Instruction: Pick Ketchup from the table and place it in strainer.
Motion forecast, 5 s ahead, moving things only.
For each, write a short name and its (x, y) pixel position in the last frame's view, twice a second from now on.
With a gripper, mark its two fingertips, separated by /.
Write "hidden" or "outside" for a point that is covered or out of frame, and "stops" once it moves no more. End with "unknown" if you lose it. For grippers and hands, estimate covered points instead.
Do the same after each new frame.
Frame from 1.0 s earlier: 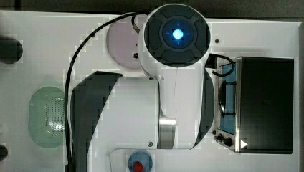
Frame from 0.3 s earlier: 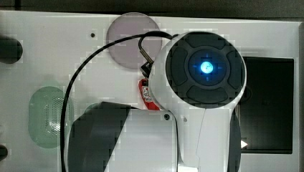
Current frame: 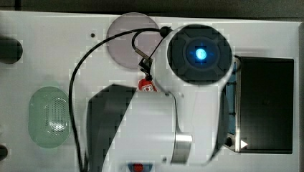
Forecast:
red ketchup bottle: (151, 100) (151, 100) (151, 100) hidden hidden hidden hidden hidden (84, 107) (53, 115) hidden
gripper: (178, 90)/(151, 72) (170, 84)/(146, 84) (164, 85)/(142, 90) (163, 89)/(143, 95) (159, 96)/(141, 102) (156, 97)/(144, 101) (159, 99)/(145, 103) (141, 94)/(121, 98) (87, 106)/(68, 107) (53, 116)/(36, 115) (60, 119)/(38, 116)

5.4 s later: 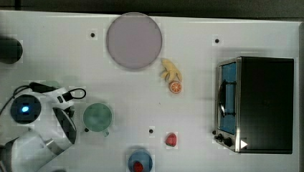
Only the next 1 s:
gripper: (66, 112)/(44, 106) (77, 96)/(50, 82) (130, 111)/(107, 84)

